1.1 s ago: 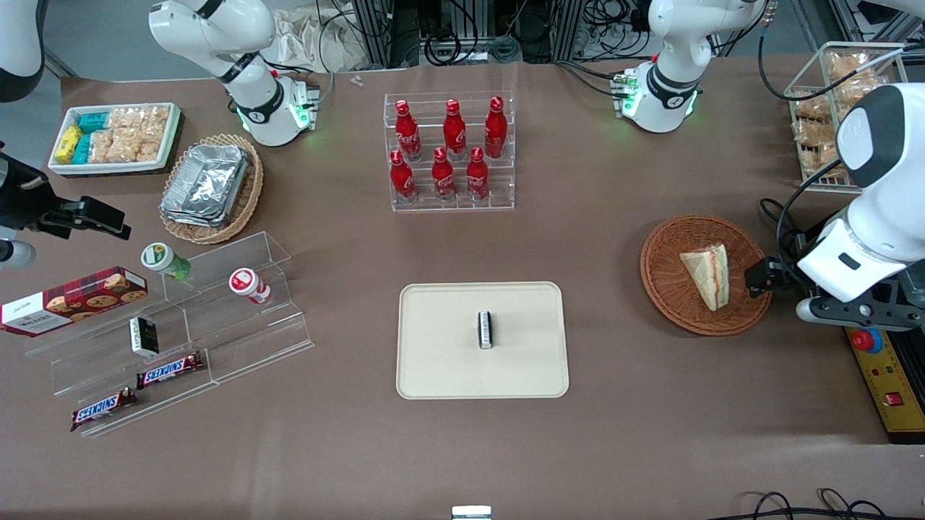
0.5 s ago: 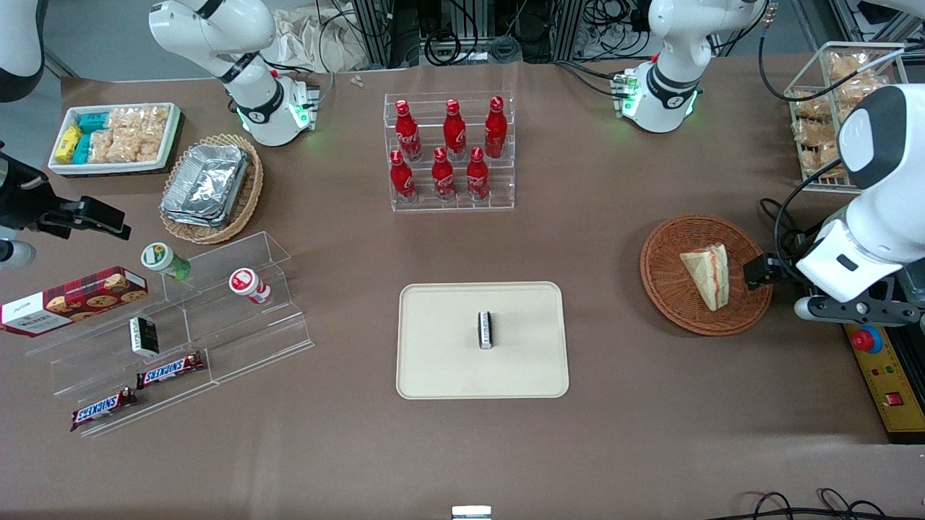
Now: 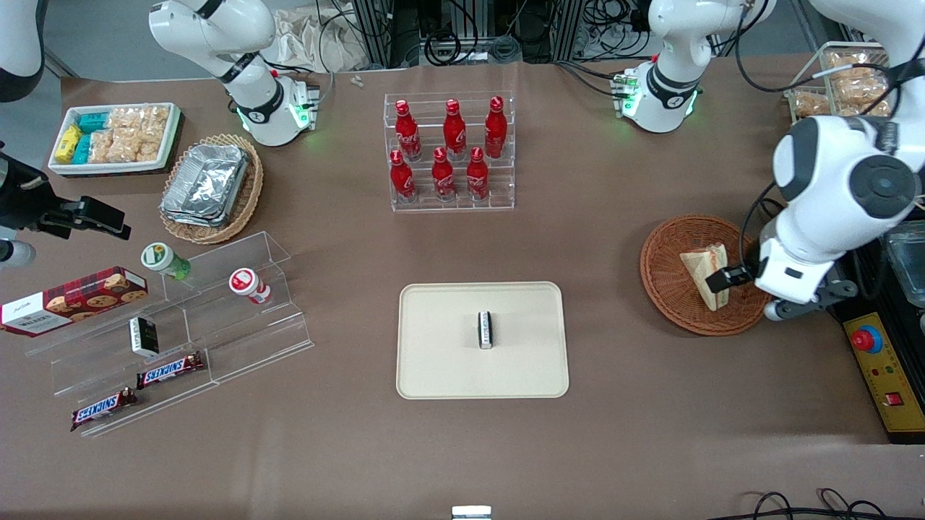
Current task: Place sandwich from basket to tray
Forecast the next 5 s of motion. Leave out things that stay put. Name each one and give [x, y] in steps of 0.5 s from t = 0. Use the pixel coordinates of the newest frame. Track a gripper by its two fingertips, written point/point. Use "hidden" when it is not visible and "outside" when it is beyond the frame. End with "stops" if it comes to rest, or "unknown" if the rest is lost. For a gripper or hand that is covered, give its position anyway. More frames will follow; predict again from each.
wrapped triangular sandwich: [708, 274] [708, 274] [708, 274] [708, 274] [708, 276] [717, 279] [735, 284] [737, 286] hidden hidden hidden
gripper: [715, 290]/[759, 275] [708, 274]/[745, 256] [703, 272]/[737, 255] [698, 274]/[729, 254] [693, 276]/[717, 260] [703, 277]/[714, 270] [742, 276]/[750, 271] [692, 283]/[702, 280] [579, 314]/[588, 313] [544, 326]/[551, 325] [538, 328]/[555, 326]

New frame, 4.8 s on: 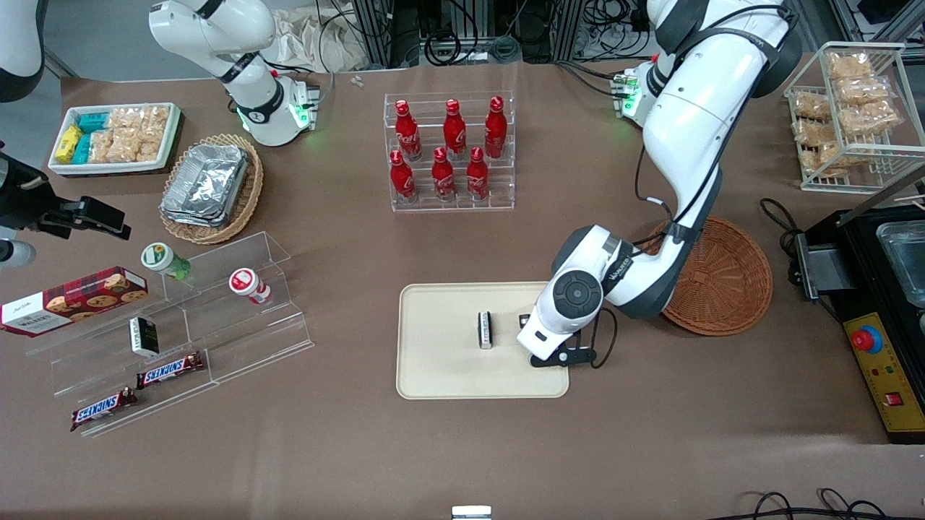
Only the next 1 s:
gripper: [542, 326]/[550, 325] [530, 336]/[564, 330] [593, 333]/[640, 321]

